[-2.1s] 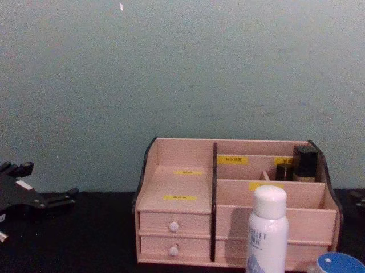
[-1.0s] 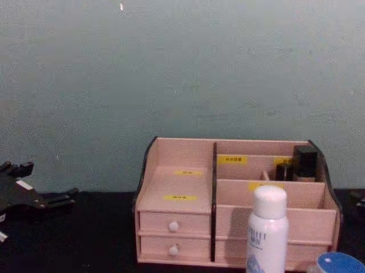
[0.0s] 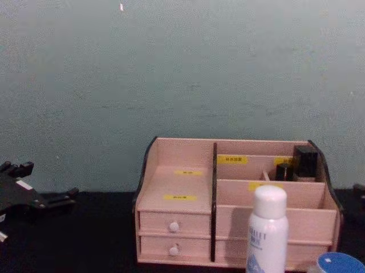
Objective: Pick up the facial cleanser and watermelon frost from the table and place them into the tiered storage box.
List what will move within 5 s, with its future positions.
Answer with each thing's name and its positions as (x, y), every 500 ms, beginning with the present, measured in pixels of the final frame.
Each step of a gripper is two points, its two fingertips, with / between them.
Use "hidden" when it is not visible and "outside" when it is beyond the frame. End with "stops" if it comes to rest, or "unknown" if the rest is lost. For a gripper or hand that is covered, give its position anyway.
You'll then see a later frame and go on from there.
white spray bottle: (267, 243) (267, 243) (267, 243) (267, 243) (267, 243) (267, 243) (267, 243) (267, 242) (268, 241) (269, 229) (266, 180)
robot's right gripper: (360, 191)/outside (354, 191)/outside (324, 232)/(351, 194) (293, 254)/(317, 217) (270, 258)/(295, 227) (255, 257)/(282, 227) (250, 251)/(277, 224) (251, 251)/(278, 224) (255, 245)/(272, 228) (256, 244)/(272, 228) (259, 204)/(275, 190)

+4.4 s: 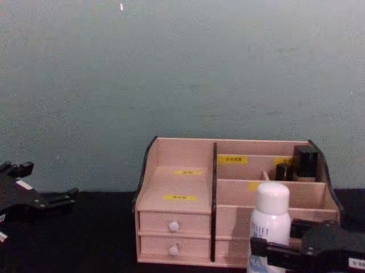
white spray bottle: (269, 239) (266, 190) (263, 140) (260, 116) (255, 125) (253, 140) (252, 149) (252, 155) (252, 158) stops
robot's right gripper: (256, 244)/(272, 228) (259, 219)/(275, 204) (253, 133)/(271, 124) (247, 112)/(267, 104) (243, 122)/(262, 115) (240, 138)/(260, 130) (239, 155)/(258, 146) (240, 158)/(259, 149) (236, 160)/(263, 147) (236, 154)/(268, 139) (256, 132)/(290, 117)

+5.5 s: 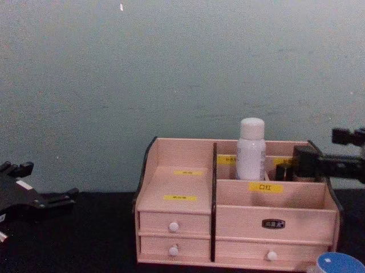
robot's right gripper: (305, 159)/(336, 137) (335, 214)/(362, 186) (341, 258)/outside (339, 272)/outside outside/(364, 254) outside/(362, 258) outside/(361, 259) outside/(357, 258) outside/(354, 260) outside/(355, 260) outside/(351, 262)

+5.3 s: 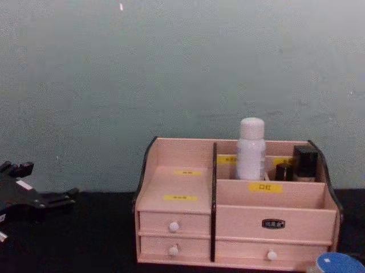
cream jar with blue lid: (335, 272) (334, 272) (320, 264) (289, 233) (248, 192) (213, 160) (198, 166) (184, 171) (181, 175) stops
robot's right gripper: outside/(350, 263) outside/(349, 263) (321, 270)/(337, 248) (281, 227)/(295, 205) (237, 180)/(253, 161) (204, 148)/(222, 133) (182, 151)/(202, 138) (171, 164)/(191, 152) (170, 168)/(191, 157) (171, 168)/(191, 157) (168, 171)/(195, 155)

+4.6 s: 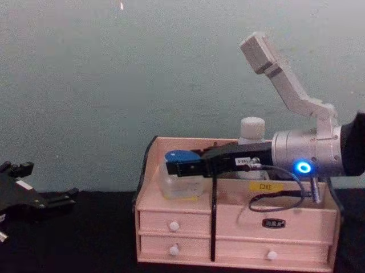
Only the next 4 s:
robot's right gripper: (171, 168)/(191, 157) (168, 171)/(196, 155) (177, 146)/(206, 129) (250, 177)/(274, 152) outside outside outside stops

